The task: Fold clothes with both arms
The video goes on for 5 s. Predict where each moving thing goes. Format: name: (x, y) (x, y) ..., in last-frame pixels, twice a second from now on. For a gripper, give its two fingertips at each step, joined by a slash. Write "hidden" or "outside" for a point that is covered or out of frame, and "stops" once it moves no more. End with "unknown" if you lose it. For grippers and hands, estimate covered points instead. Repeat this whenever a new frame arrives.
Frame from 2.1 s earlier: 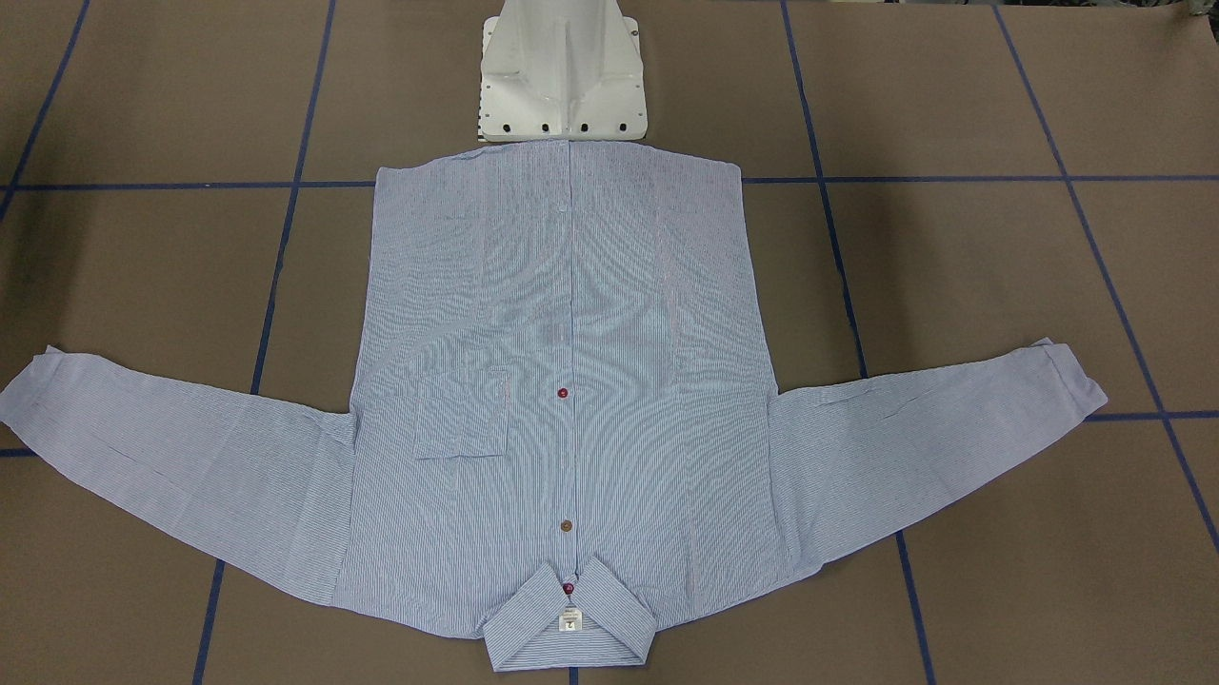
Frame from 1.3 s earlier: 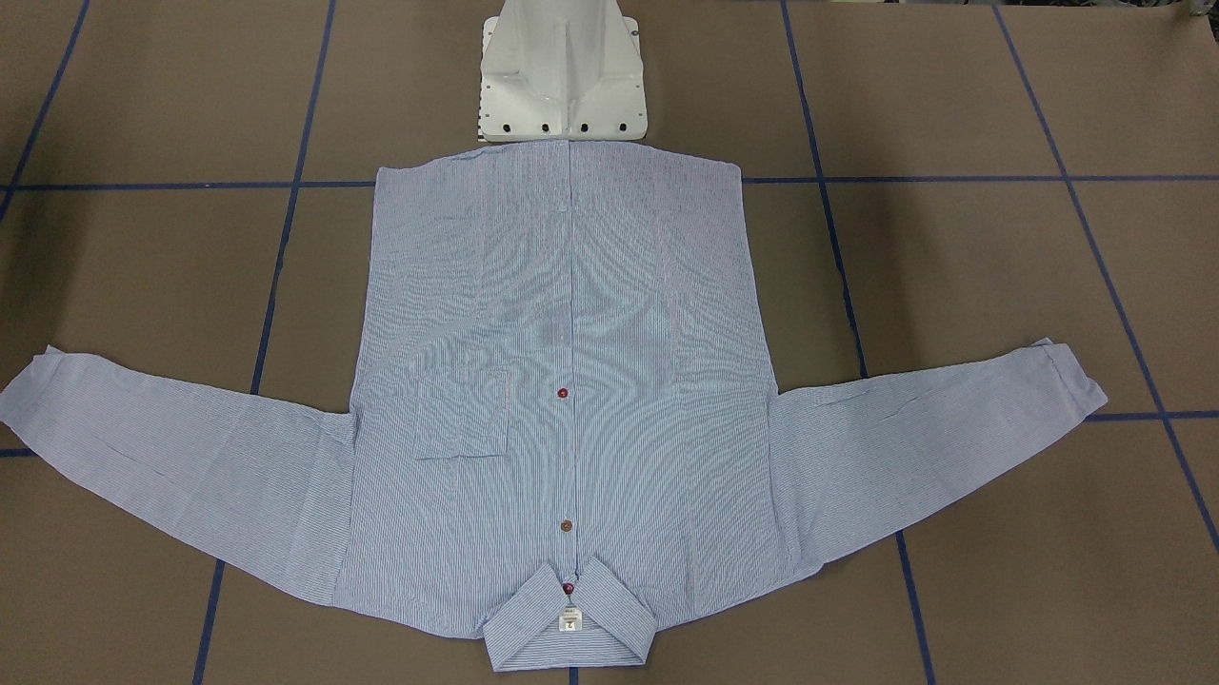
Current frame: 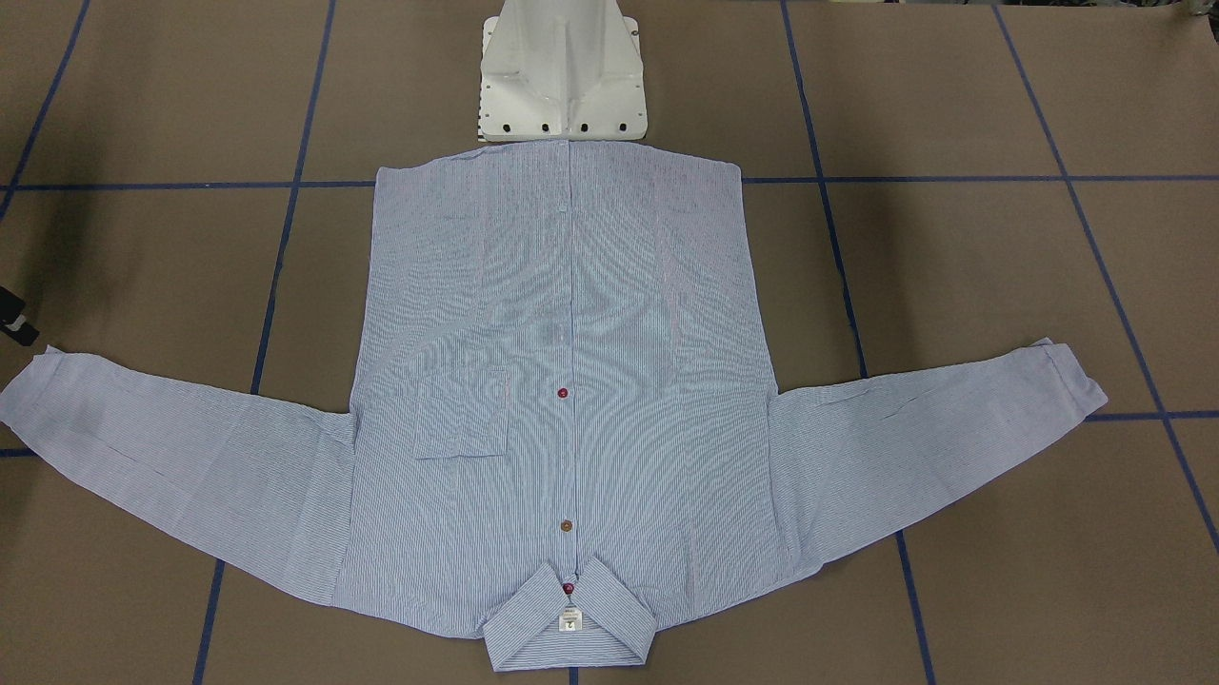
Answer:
light blue striped shirt: (554, 411) (554, 411) (554, 411) (554, 411) (554, 411) (559, 411) (575, 413) (592, 414) (608, 414) (619, 411) (620, 410)
robot's left gripper: outside outside outside outside outside outside outside outside outside outside outside/(1183, 298)
robot's right gripper: (31, 342)/outside (42, 353)/(4, 336) (68, 377)/(41, 349) (68, 375)/(43, 346) (65, 372)/(47, 350) (59, 363)/(59, 362) (98, 372)/(97, 371) (276, 412)/(274, 411) (495, 409)/(493, 408) (606, 419)/(604, 418) (650, 417)/(648, 416)

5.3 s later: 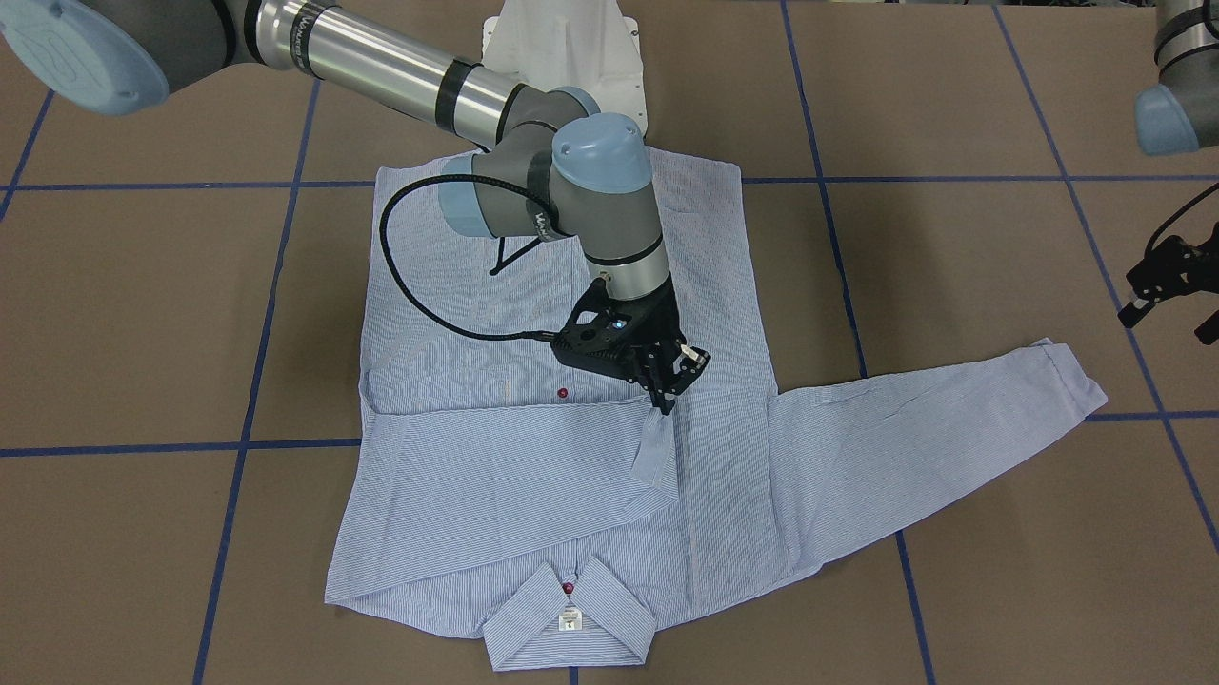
robot's left gripper: (1201, 339)/(1129, 324) (1122, 390)/(1059, 381) (1108, 370)/(1056, 371) (1115, 337)/(1077, 344) (1091, 339)/(1062, 349) (1064, 342)/(1039, 352) (1061, 342)/(1040, 350) (1058, 345)/(1046, 350) (1047, 348)/(1046, 348) (979, 354)/(979, 354) (825, 398)/(825, 398)
robot's right gripper: (666, 412)/(664, 411) (717, 401)/(672, 391) (648, 437)/(584, 415) (449, 411)/(396, 389) (393, 382)/(343, 361) (372, 375)/(324, 353) (370, 376)/(322, 354) (370, 375)/(322, 354) (364, 376)/(316, 354) (351, 377)/(303, 355) (321, 384)/(272, 361)

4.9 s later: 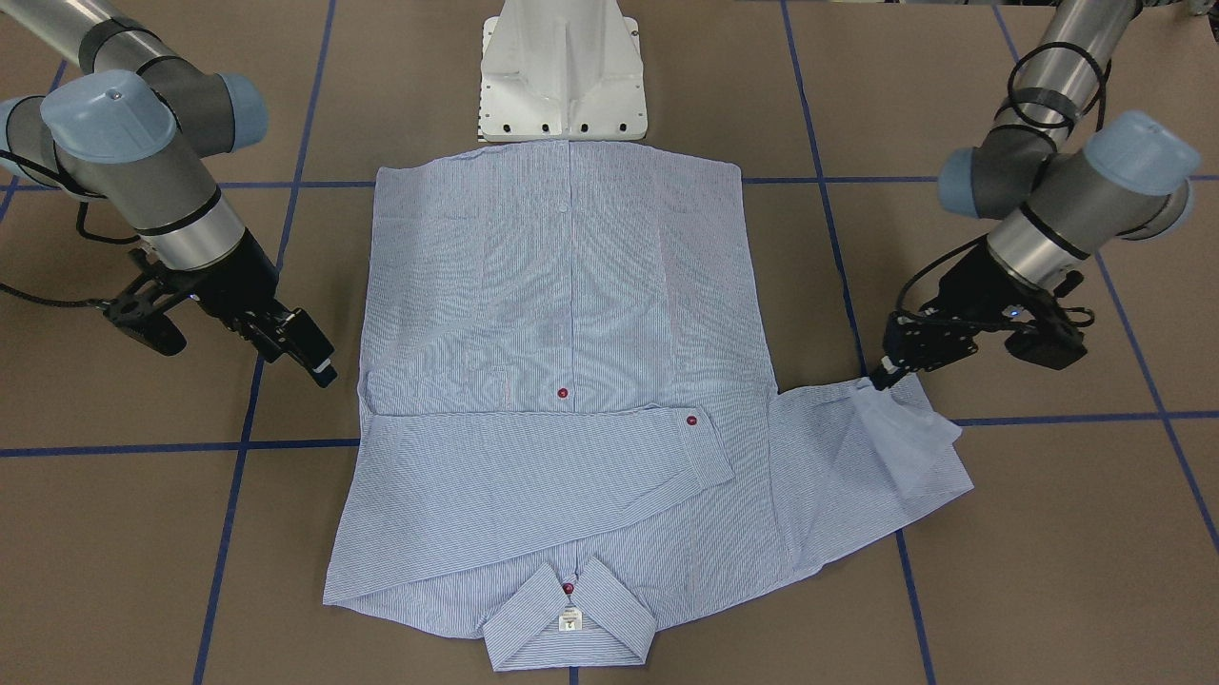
light blue striped shirt: (604, 409) (586, 406) (569, 403) stops
robot's left gripper: (871, 386)/(871, 386) (662, 420)/(662, 420) (528, 436)/(528, 436) (477, 402)/(475, 401) (459, 388)/(432, 383) (523, 370)/(473, 358) (627, 335)/(583, 322) (692, 301)/(651, 287) (700, 302)/(658, 289) stops
robot's right gripper: (328, 382)/(280, 360) (249, 371)/(200, 349) (190, 359)/(138, 338) (169, 357)/(118, 335) (152, 350)/(104, 330) (219, 315)/(177, 296) (376, 241)/(335, 229) (428, 175)/(390, 163) (414, 181)/(382, 165) (401, 185)/(376, 173) (389, 185)/(376, 178)

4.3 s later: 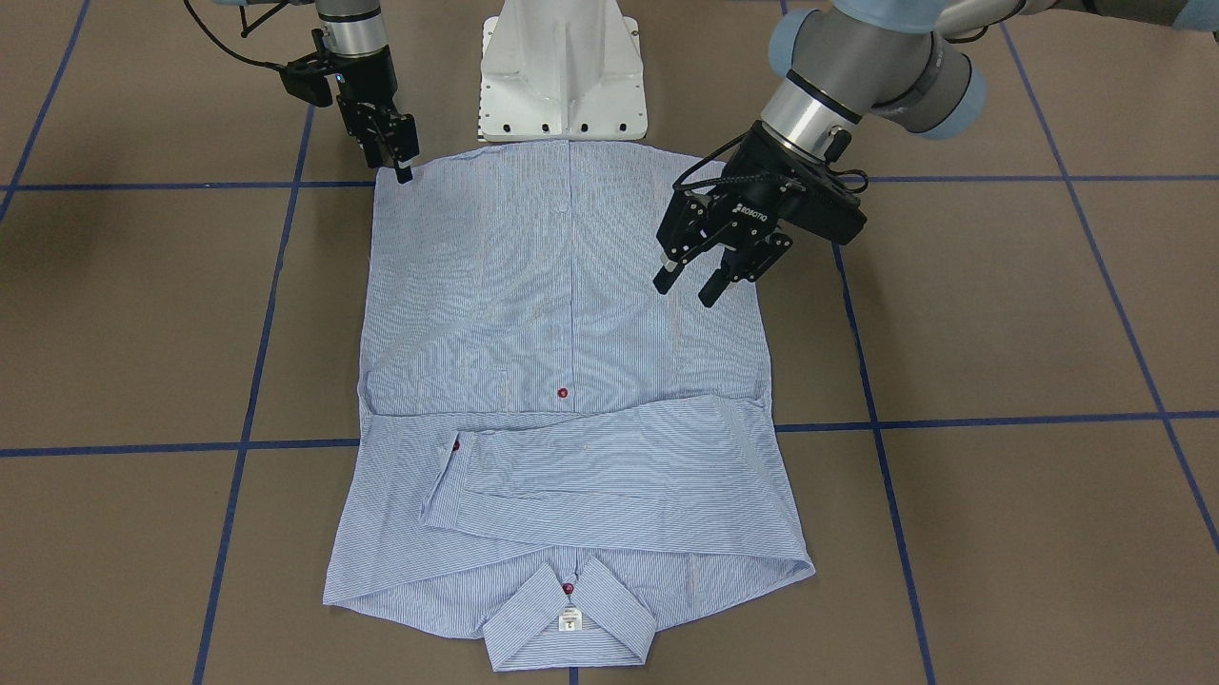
robot's left gripper: (701, 303)/(659, 290) (702, 303)/(660, 290) (703, 304)/(660, 291) (703, 304)/(659, 291) (724, 295)/(681, 282) (763, 226)/(731, 225) (761, 170)/(734, 177) (750, 157)/(726, 165) (749, 165)/(726, 172) (739, 169)/(717, 176) (726, 174)/(725, 174)
robot's right gripper: (407, 184)/(377, 169) (390, 186)/(376, 179) (392, 182)/(379, 175) (395, 177)/(382, 170) (388, 172)/(387, 172) (388, 159)/(387, 159) (384, 152)/(384, 152) stops

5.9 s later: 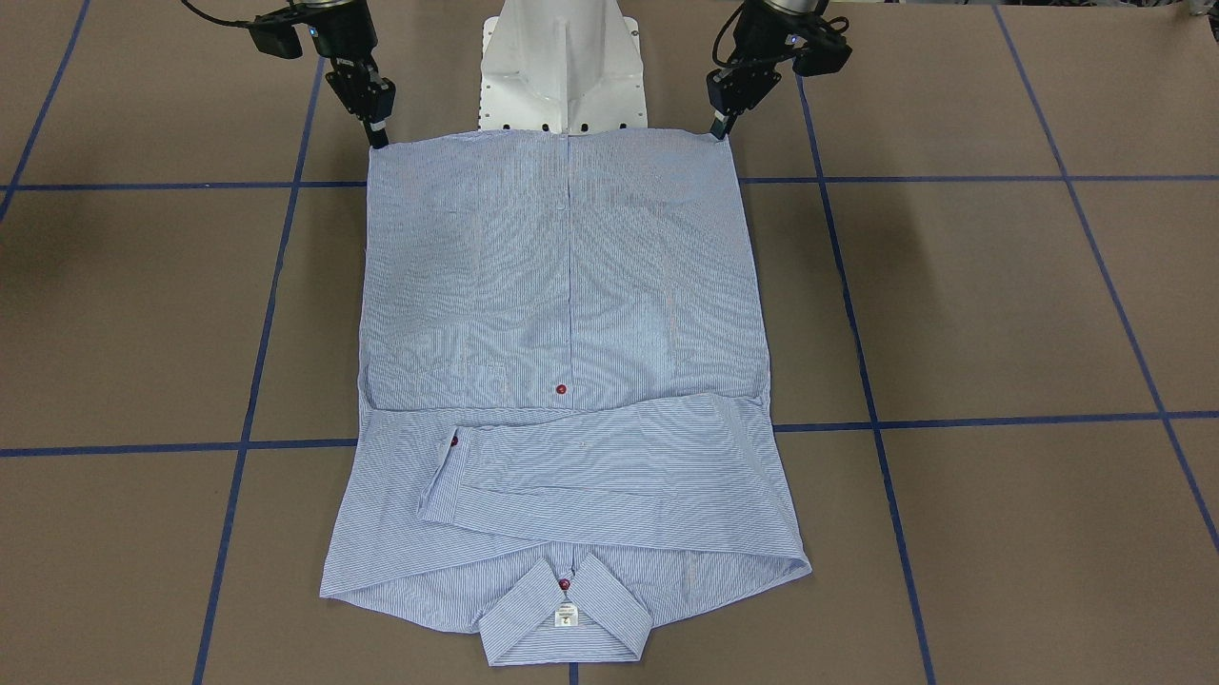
light blue striped shirt: (564, 392) (564, 411) (564, 430) (564, 449) (564, 468) (564, 487) stops
robot's left gripper: (716, 140)/(715, 140) (711, 163)/(711, 163) (729, 226)/(728, 226) (747, 311)/(747, 311) (786, 405)/(786, 405) (798, 477)/(798, 477) (794, 513)/(793, 513) (797, 541)/(797, 542) (794, 554)/(794, 555) (807, 565)/(798, 578) (869, 587)/(847, 614)
robot's right gripper: (382, 150)/(382, 150) (375, 177)/(375, 177) (358, 218)/(358, 218) (361, 275)/(361, 275) (319, 304)/(319, 304) (317, 363)/(317, 363) (322, 417)/(322, 417) (320, 483)/(320, 483) (339, 515)/(339, 515) (322, 542)/(322, 542) (284, 589)/(286, 564)

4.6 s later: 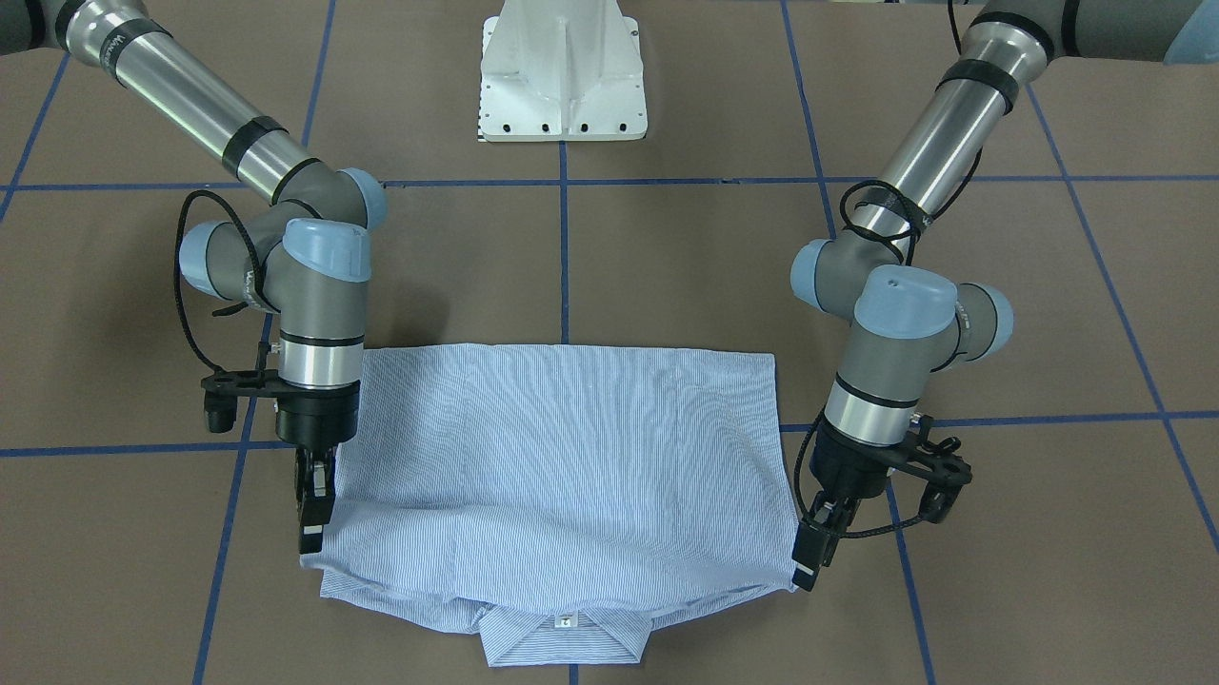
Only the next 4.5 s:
light blue striped shirt: (562, 495) (562, 495) (562, 495) (562, 495) (562, 495) (562, 495) (562, 495) (538, 437) (511, 369) (484, 301)
robot's left gripper: (816, 568)/(803, 584) (877, 591)/(854, 617) (889, 589)/(867, 614) (888, 581)/(866, 606) (885, 579)/(862, 604) (884, 579)/(861, 603) (883, 579)/(860, 603) (883, 575)/(860, 599) (832, 531)/(808, 549) (762, 438)/(736, 450)
robot's right gripper: (312, 551)/(312, 549) (283, 592)/(287, 558) (349, 476)/(346, 449) (351, 366)/(343, 346) (367, 358)/(356, 339) (365, 368)/(354, 348) (365, 364)/(364, 362) (365, 359)/(365, 359) (361, 237)/(361, 237) (401, 119)/(400, 119)

